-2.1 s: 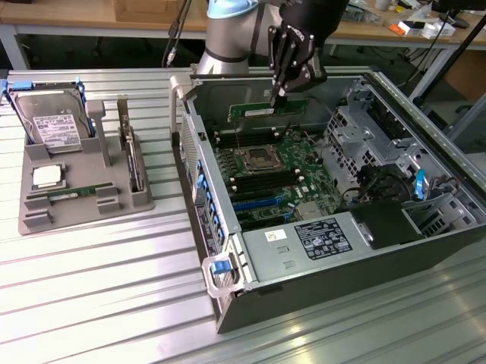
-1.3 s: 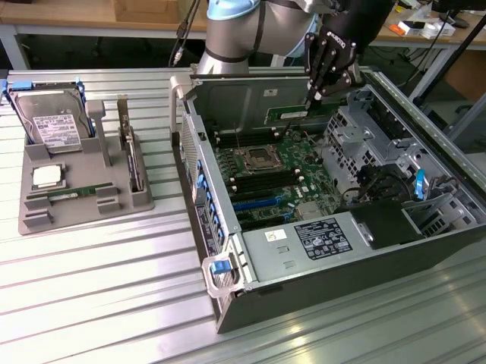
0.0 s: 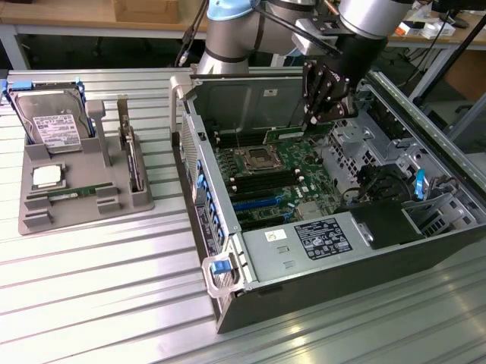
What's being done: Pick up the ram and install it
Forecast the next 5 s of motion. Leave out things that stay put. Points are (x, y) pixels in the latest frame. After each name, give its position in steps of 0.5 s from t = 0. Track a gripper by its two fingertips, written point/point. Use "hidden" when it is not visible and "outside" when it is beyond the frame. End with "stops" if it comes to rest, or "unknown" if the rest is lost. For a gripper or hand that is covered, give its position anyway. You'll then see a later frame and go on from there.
green RAM stick: (298, 133) (296, 139) (294, 146) (292, 154) (287, 162) (283, 167) (280, 171) (277, 175) (273, 178) stops
black robot gripper: (308, 132)/(305, 128) (305, 138)/(302, 134) (303, 145)/(300, 141) (300, 153)/(297, 149) (295, 162)/(292, 158) (290, 166)/(288, 162) (286, 170)/(284, 166) (283, 173)/(281, 169) (279, 177)/(277, 173) stops

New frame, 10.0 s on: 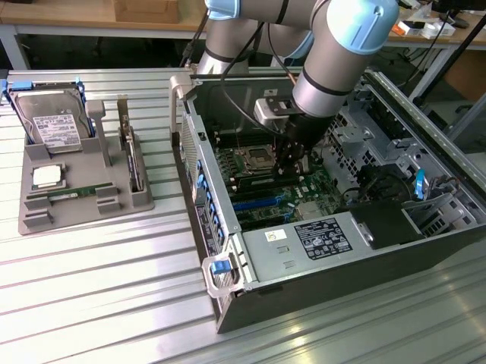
black robot gripper: (277, 179)/(275, 175) (277, 179)/(275, 175) (278, 180)/(275, 175) (279, 178)/(276, 172) (281, 171)/(278, 164) (294, 167)/(291, 161) (309, 163)/(307, 159) (317, 162)/(315, 159) (313, 164)/(310, 161) (308, 166)/(306, 163) (303, 170)/(301, 167)

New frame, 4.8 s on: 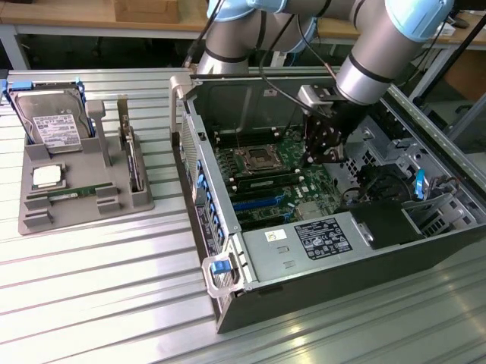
black robot gripper: (305, 167)/(303, 164) (302, 173)/(300, 170) (303, 172)/(301, 169) (287, 175)/(286, 172) (266, 178)/(265, 175) (251, 183)/(249, 180) (247, 183)/(246, 180) (264, 175)/(262, 172) (282, 173)/(280, 170) (292, 172)/(290, 169) (309, 165)/(308, 162)

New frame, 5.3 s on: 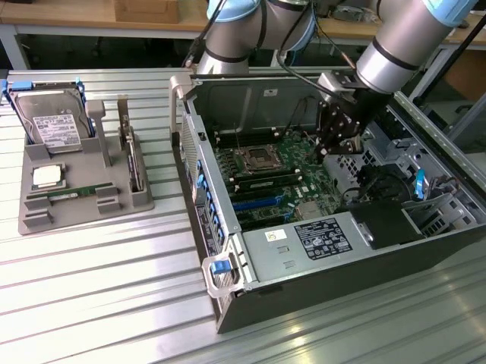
black robot gripper: (317, 160)/(315, 157) (321, 154)/(319, 151) (323, 150)/(321, 147) (323, 149)/(321, 146) (323, 148)/(321, 145) stops

